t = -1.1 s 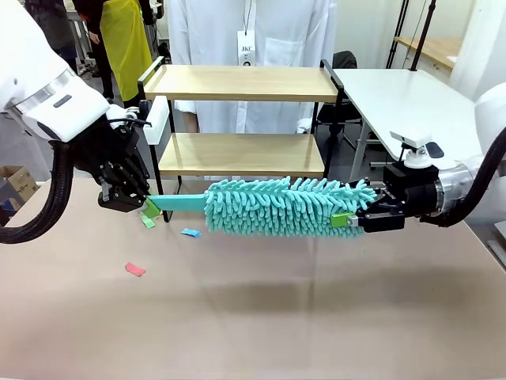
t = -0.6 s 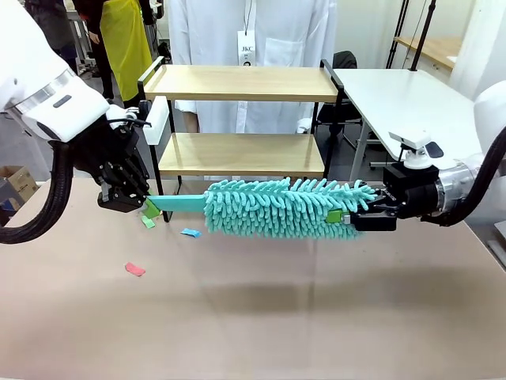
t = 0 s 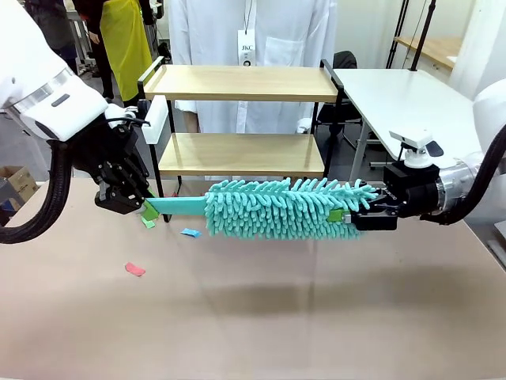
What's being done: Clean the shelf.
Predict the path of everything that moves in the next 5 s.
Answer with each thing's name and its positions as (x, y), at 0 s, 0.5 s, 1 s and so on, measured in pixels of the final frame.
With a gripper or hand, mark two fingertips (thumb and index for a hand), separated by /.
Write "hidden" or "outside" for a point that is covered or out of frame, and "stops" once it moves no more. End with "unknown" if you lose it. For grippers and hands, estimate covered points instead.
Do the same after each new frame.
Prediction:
teal microfiber duster: (256, 209) (256, 211) (268, 178) (279, 145) (291, 112) (385, 41) (462, 37) (477, 86) (449, 137) (447, 140) (445, 143)
robot's left gripper: (146, 224)/(156, 191) (130, 197)/(138, 169) (59, 183)/(72, 157) (46, 184)/(59, 158) stops
robot's right gripper: (320, 212)/(323, 217) (320, 212)/(323, 217) (320, 213)/(323, 217) (322, 206)/(325, 211) (363, 120)/(366, 125) (446, 53)/(445, 56) outside outside (473, 155)/(468, 155) stops

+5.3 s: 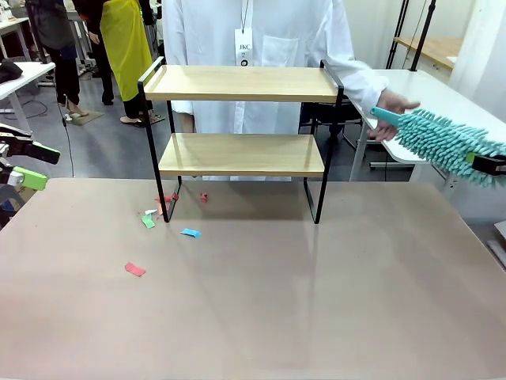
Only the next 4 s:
hand on the left: (193, 139)/(188, 149) (193, 139)/(188, 149) (193, 139)/(188, 149) (195, 139)/(190, 149) (202, 138)/(197, 148) (210, 138)/(205, 147) (210, 138)/(205, 147) (205, 139)/(200, 148) (200, 139)/(196, 149)
hand on the right: (420, 104)/(391, 138) (404, 116)/(393, 131) (402, 112)/(391, 127) (399, 110)/(389, 125) (404, 112)/(393, 126) (408, 114)/(397, 128) (409, 114)/(398, 129) outside outside
robot's right gripper: (471, 157)/(466, 157) (471, 157)/(466, 157) (486, 151)/(462, 153) outside/(486, 121) outside outside stops

